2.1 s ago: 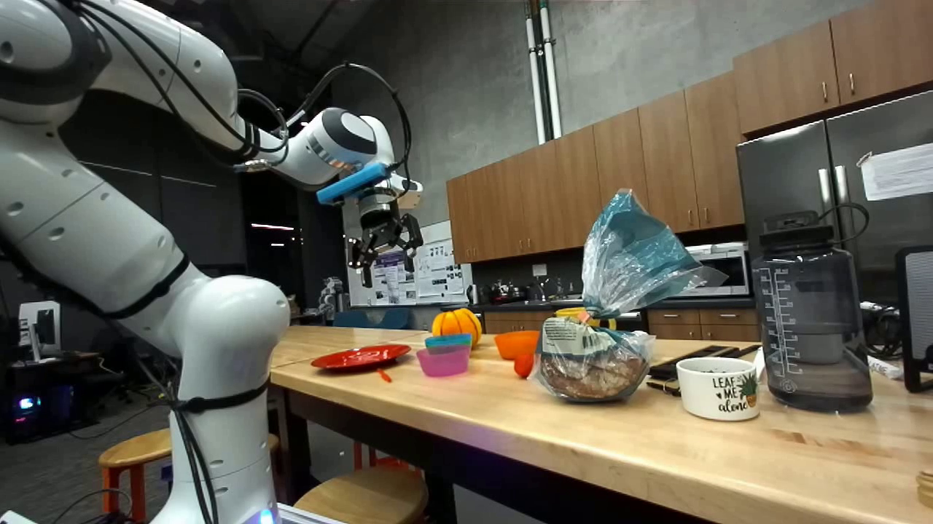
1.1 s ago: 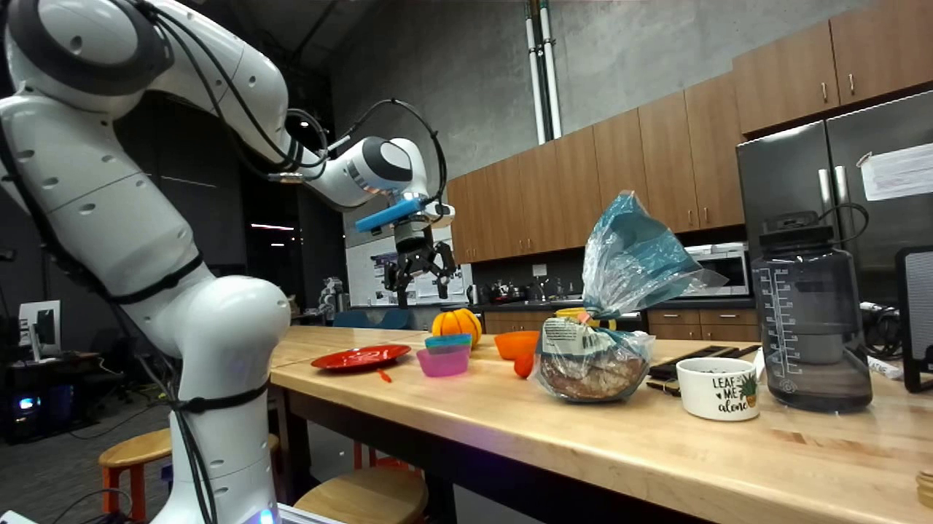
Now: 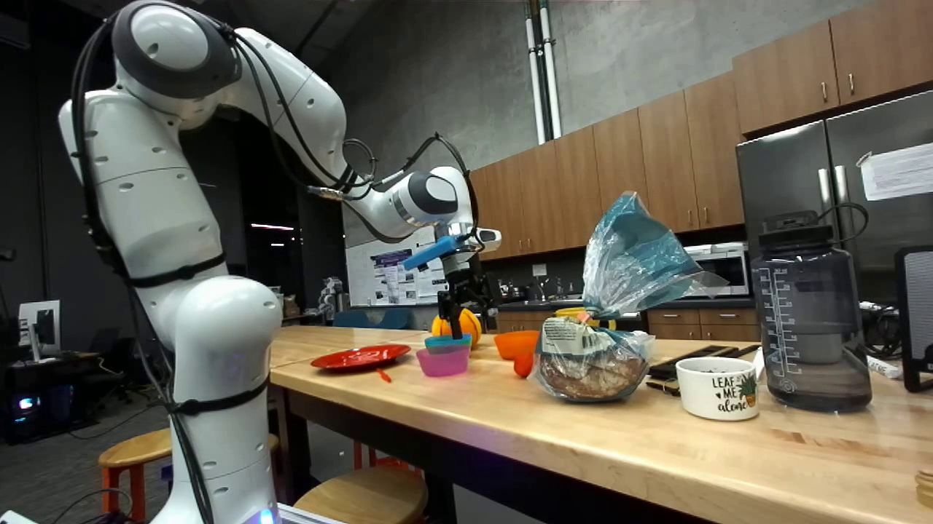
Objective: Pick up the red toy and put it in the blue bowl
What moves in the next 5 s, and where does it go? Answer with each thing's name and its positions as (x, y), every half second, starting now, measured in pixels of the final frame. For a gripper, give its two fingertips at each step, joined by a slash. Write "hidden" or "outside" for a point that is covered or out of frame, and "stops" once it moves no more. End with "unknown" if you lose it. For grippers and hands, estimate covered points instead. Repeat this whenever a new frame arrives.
gripper: (493, 332)/(460, 340) (496, 336)/(465, 344) (496, 336)/(464, 344) (496, 340)/(466, 349) (511, 341)/(482, 352) (525, 355)/(500, 364) (524, 371)/(515, 374) (521, 373)/(517, 375) (531, 365)/(511, 371) (534, 361)/(506, 368) (531, 370)/(517, 372)

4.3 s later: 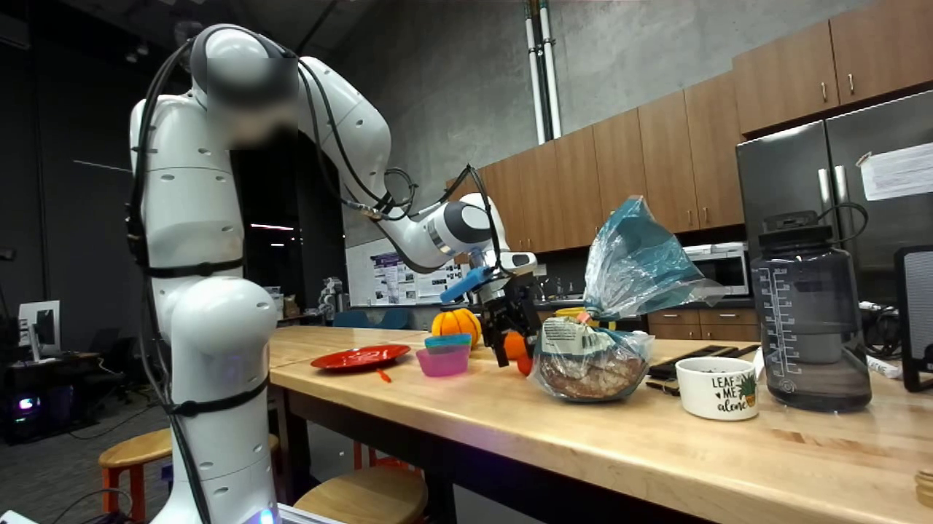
red toy: (525, 362) (521, 361) (510, 351) (498, 340) (473, 330) (450, 321) (442, 319) (434, 321) (435, 327) stops
gripper: (535, 359)/(507, 367) (532, 369)/(513, 372) (531, 368)/(517, 370) (509, 350)/(495, 353) (481, 334)/(466, 336) (462, 330)/(447, 330) (452, 327)/(437, 328) (445, 328)/(430, 329) (443, 334)/(428, 336) stops

